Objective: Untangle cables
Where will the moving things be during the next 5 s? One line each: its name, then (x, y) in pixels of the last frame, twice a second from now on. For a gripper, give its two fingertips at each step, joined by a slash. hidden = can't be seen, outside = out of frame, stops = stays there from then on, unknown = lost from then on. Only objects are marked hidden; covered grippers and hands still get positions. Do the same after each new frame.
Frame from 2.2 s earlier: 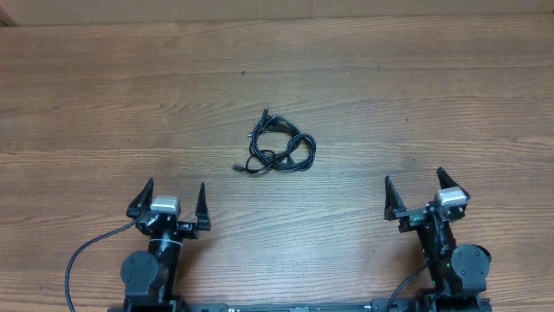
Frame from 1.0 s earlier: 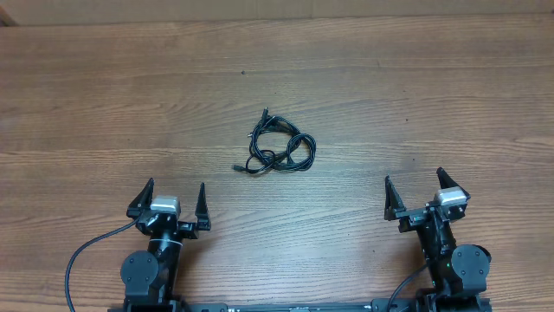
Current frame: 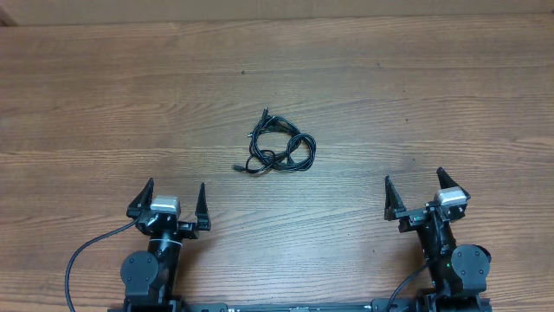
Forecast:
robot's left gripper: (154, 181)/(201, 184) (154, 180)/(201, 183) (155, 183)/(201, 186) (155, 186)/(201, 189) (156, 184)/(202, 187) (163, 177)/(206, 179) (167, 176)/(209, 178) (168, 176)/(210, 178) (172, 177)/(213, 178) (186, 175)/(226, 183) (190, 172)/(229, 179)

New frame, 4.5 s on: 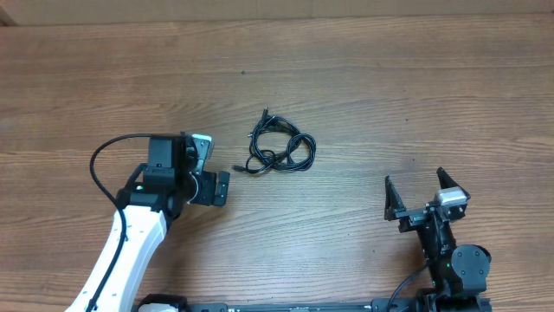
robot's left gripper: (186, 175)/(226, 183) (190, 172)/(229, 179) (190, 172)/(229, 179) (191, 172)/(229, 180) (191, 170)/(230, 177) (207, 140)/(247, 145) (224, 150)/(262, 151) (228, 146)/(263, 145) (228, 134)/(267, 134) (223, 130)/(262, 130) (226, 137)/(264, 139)

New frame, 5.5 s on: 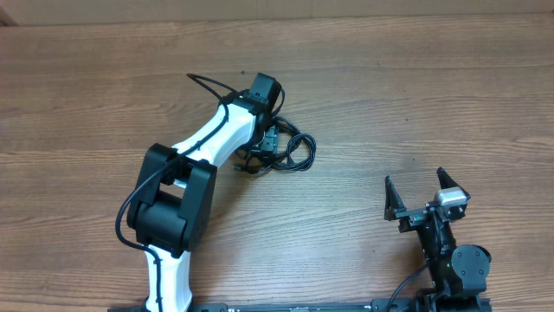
black cable bundle: (280, 146) (278, 148) (276, 142) (277, 134) (277, 146) (272, 155) (271, 153) (269, 155) (272, 155) (275, 155) (278, 155)
robot's left gripper: (239, 144)/(266, 145) (252, 149)/(252, 149) (255, 125)/(255, 125) (255, 127)/(255, 127) (252, 145)/(252, 145) (247, 155)/(247, 155) (246, 155)/(246, 155) (244, 159)/(244, 159) (247, 160)/(247, 160) (252, 162)/(253, 162) (257, 163)/(257, 163)

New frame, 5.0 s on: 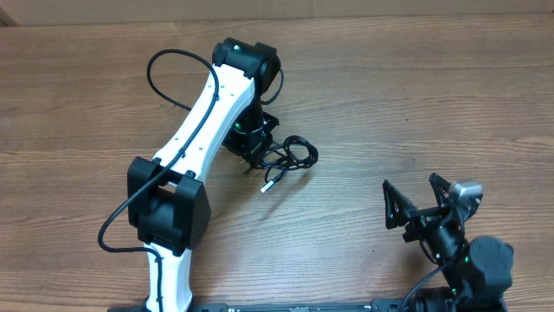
black cable bundle: (278, 155) (288, 155) (296, 150) (303, 138) (312, 136) (327, 132) (348, 135) (351, 137) (351, 136) (349, 135) (344, 138)
robot's left gripper: (257, 163)/(257, 163) (267, 166)/(267, 165) (274, 158)/(274, 158) (279, 146)/(279, 146) (286, 147)/(286, 146) (307, 138)/(307, 137) (322, 141)/(322, 141) (325, 142)/(325, 142) (325, 142)/(325, 142) (325, 142)/(325, 141) (314, 137)/(314, 137)
robot's right gripper: (386, 185)/(428, 177) (356, 170)/(385, 155) (344, 156)/(351, 168) (334, 166)/(336, 178) (334, 155)/(336, 171) (338, 149)/(338, 166) (340, 147)/(340, 161) (344, 145)/(345, 153) (347, 146)/(347, 147) stops

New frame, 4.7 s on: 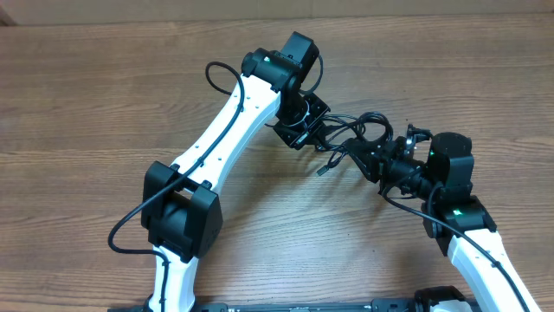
black cable bundle: (348, 135) (341, 140) (335, 145) (328, 144) (328, 141) (337, 138) (342, 135) (335, 136) (327, 140) (329, 144) (325, 148)
robot's left gripper: (322, 141)/(322, 140) (311, 136)/(311, 136) (307, 139)/(307, 139) (303, 138)/(303, 138) (301, 137)/(301, 137) (319, 134)/(319, 134) (320, 131)/(320, 131) (311, 129)/(311, 129) (306, 139)/(306, 139) (311, 145)/(311, 144) (314, 146)/(315, 143)
robot's right gripper: (347, 148)/(347, 148) (347, 153)/(347, 153) (353, 163)/(353, 163) (358, 168)/(358, 168) (355, 166)/(355, 166) (348, 152)/(350, 162) (344, 148)/(345, 158) (344, 150)/(345, 159) (343, 144)/(347, 151) (341, 142)/(345, 146) (342, 143)/(344, 145)

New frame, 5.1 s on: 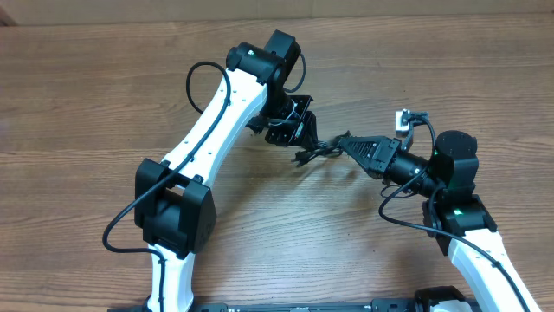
black cable bundle: (324, 149) (307, 200) stops
robot's left gripper: (314, 146)/(316, 143) (314, 148)/(316, 142) (291, 140)/(293, 138) (272, 136)/(294, 135) (261, 133)/(303, 134) (261, 133)/(303, 134) (261, 132)/(303, 133) (264, 127)/(305, 129) (266, 124)/(307, 125) (253, 117)/(294, 114) (246, 117)/(287, 114)
robot's right gripper: (343, 143)/(343, 144) (344, 142)/(345, 144) (341, 163)/(350, 172) (340, 197)/(354, 200) (339, 216)/(353, 217) (338, 225)/(348, 222) (336, 228)/(347, 226) (333, 216)/(346, 215) (325, 192)/(347, 191) (306, 222)/(331, 207) (315, 227)/(332, 220)

